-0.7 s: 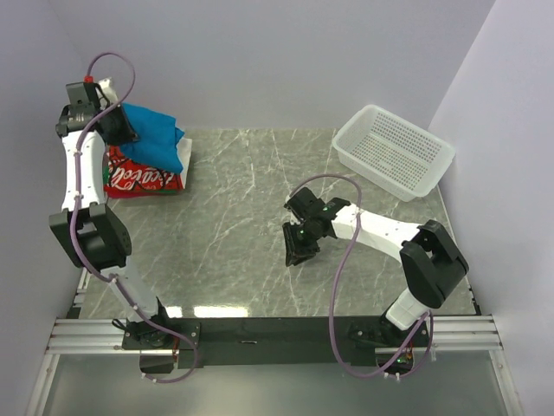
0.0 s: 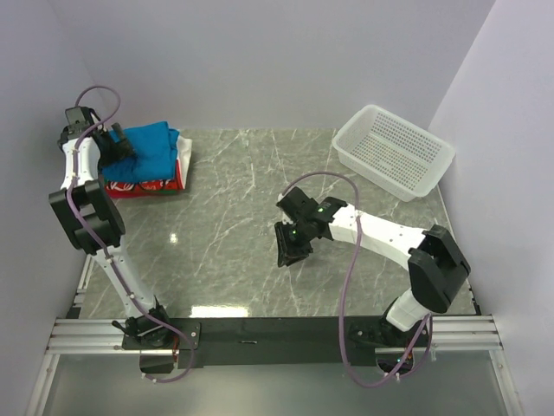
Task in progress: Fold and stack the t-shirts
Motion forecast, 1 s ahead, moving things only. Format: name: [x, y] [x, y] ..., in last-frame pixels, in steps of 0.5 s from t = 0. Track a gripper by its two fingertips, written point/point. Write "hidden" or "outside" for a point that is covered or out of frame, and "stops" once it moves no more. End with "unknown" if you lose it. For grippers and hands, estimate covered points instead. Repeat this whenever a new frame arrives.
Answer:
robot's left gripper: [110, 170]/[134, 156] [77, 179]/[105, 160] [154, 204]/[183, 192]
robot's right gripper: [279, 265]/[285, 264] [282, 260]/[289, 259] [301, 232]/[309, 232]

